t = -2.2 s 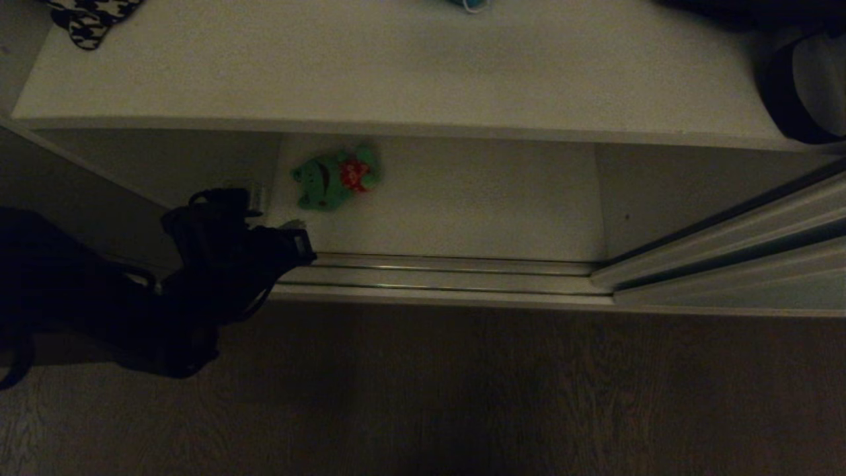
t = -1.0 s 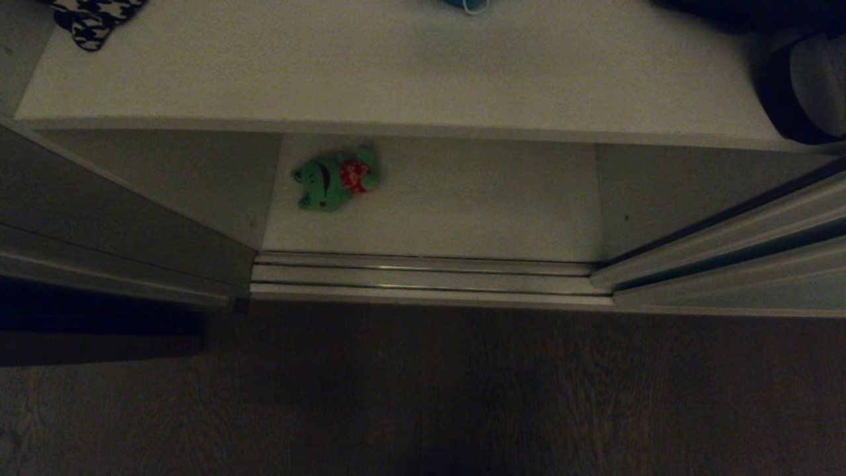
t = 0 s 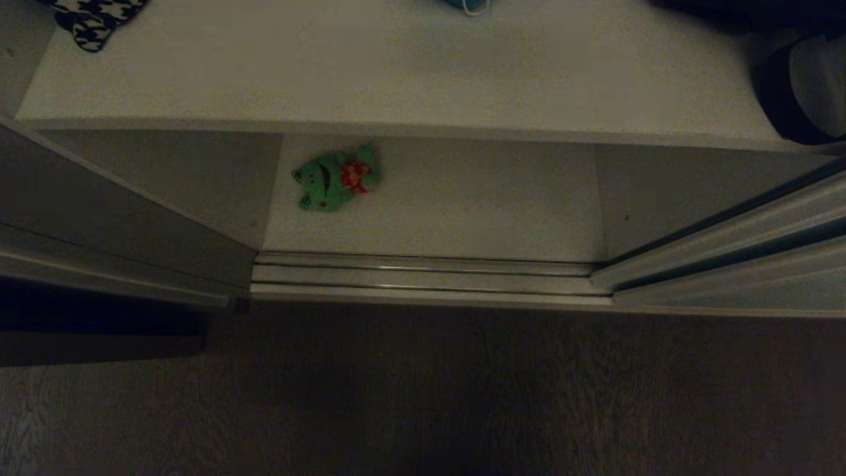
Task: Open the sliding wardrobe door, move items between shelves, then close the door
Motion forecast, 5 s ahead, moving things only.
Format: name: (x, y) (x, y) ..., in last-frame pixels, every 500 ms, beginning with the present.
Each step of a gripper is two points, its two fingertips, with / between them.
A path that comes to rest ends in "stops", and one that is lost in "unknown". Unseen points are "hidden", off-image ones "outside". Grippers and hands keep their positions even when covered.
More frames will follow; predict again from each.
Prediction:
blue plush toy: (463, 4) (462, 5) (456, 14) (450, 44) (444, 87) (442, 111) (442, 121) (445, 146) (446, 156) stops
robot's left gripper: outside outside outside outside outside outside outside outside outside outside (236, 83)/(243, 81)

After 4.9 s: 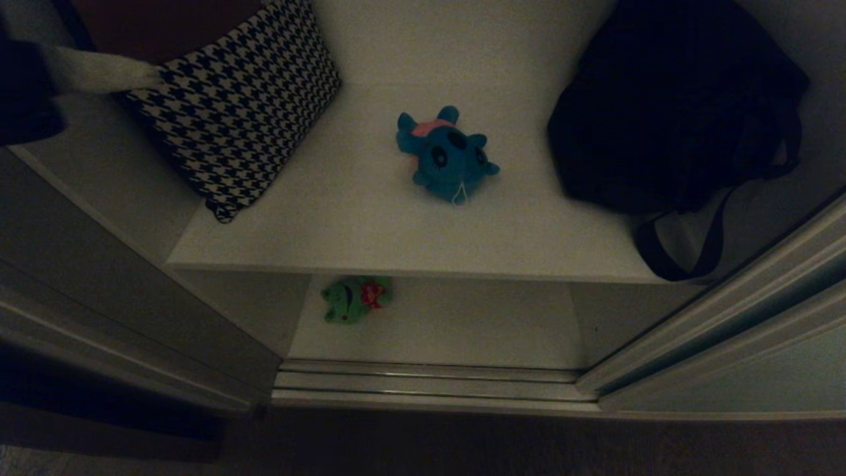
blue plush toy: (446, 156) (446, 156) (448, 155) (451, 152) (438, 138) (413, 113) (387, 88) (288, 104) (142, 305) (64, 444) (75, 457)
robot's left gripper: (155, 87)/(156, 86) (349, 117)/(384, 106) (405, 157)/(452, 138) (413, 170)/(463, 148) (421, 164)/(462, 145) (440, 151)/(446, 148) (406, 106)/(413, 102) (262, 81)/(272, 80) (17, 287)/(29, 289) outside outside

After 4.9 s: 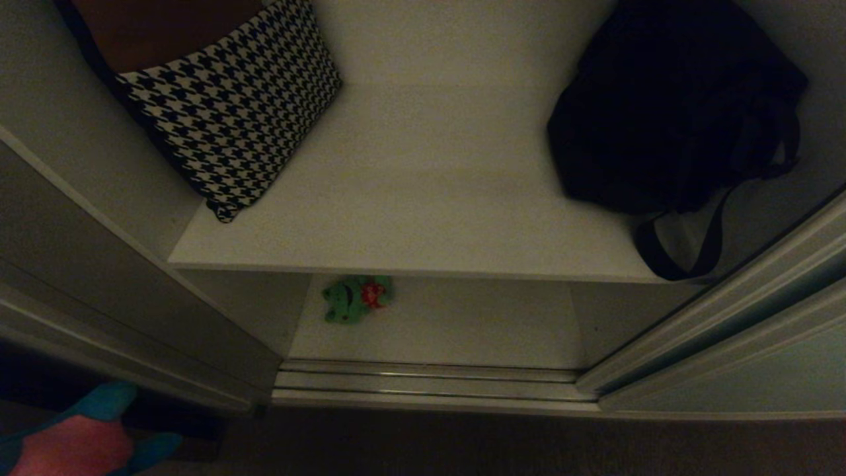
blue plush toy: (77, 457) (64, 455) (63, 455) (63, 455) (63, 455) (63, 455) (63, 455) (63, 455) (60, 447) (54, 432) (106, 415)
robot's left gripper: outside outside outside outside outside outside outside outside outside outside (66, 445)/(76, 447)

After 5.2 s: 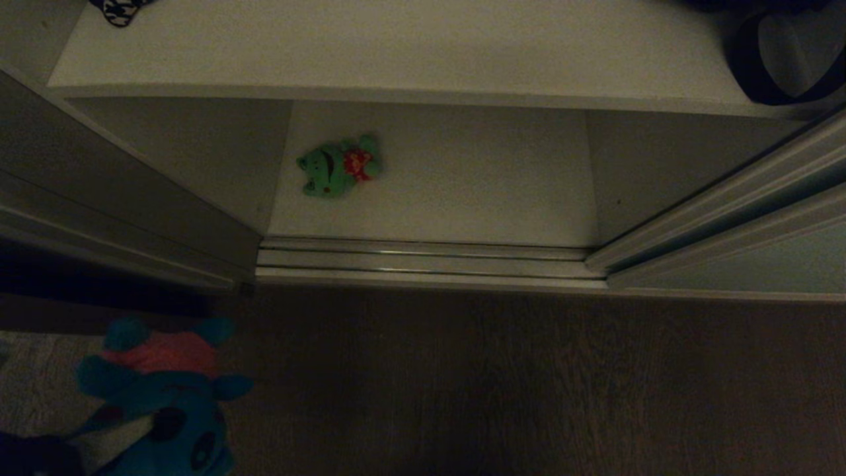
blue plush toy: (161, 407) (279, 359) (352, 290) (382, 214) (404, 185) (417, 182) (426, 185) (418, 193) (414, 191) (413, 194) (415, 201)
robot's left gripper: (141, 421)/(150, 423) (275, 368)/(282, 370) (351, 288)/(356, 289) (384, 216)/(389, 217) (395, 191)/(400, 191) (421, 182)/(426, 182) (426, 198)/(431, 198) (419, 203)/(424, 203) (415, 197)/(420, 197) (409, 201)/(426, 201) (400, 198)/(436, 199)

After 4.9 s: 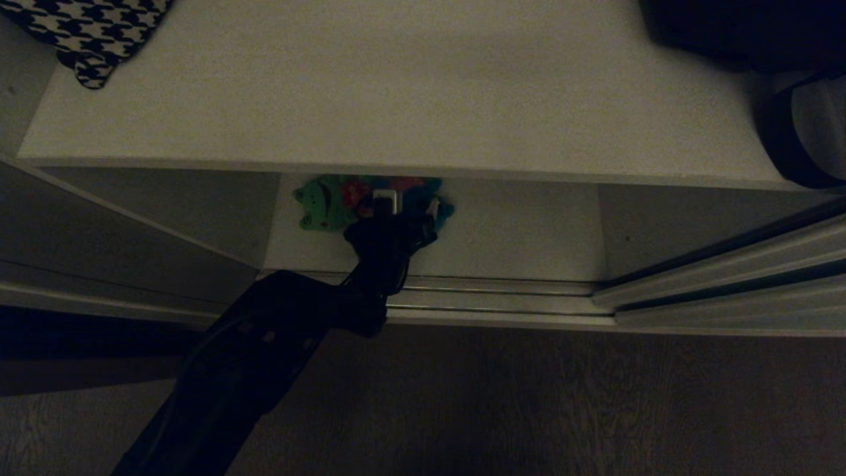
robot's left gripper: (402, 200)/(436, 202) (395, 184)/(430, 186) (398, 202)/(399, 202) (341, 248)/(341, 249) (192, 292)/(193, 292) (87, 459)/(89, 459) outside outside outside outside outside

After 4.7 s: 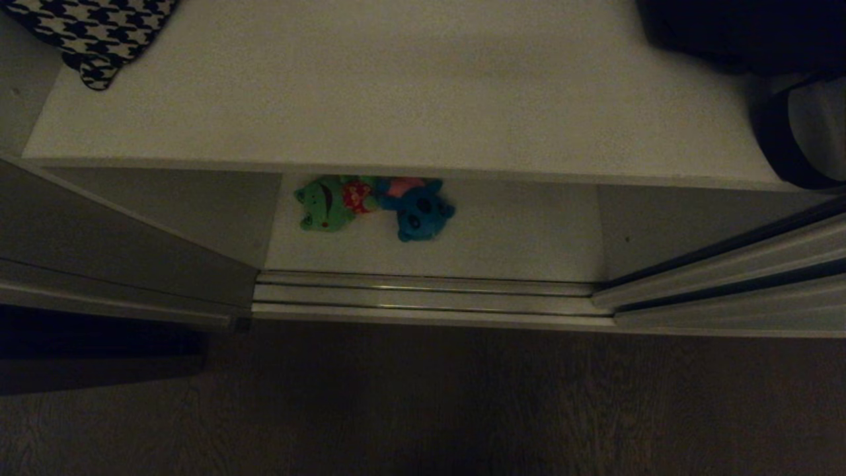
blue plush toy: (415, 202) (416, 217) (418, 239) (418, 259) (419, 278) (420, 279) (420, 280) (419, 256) stops

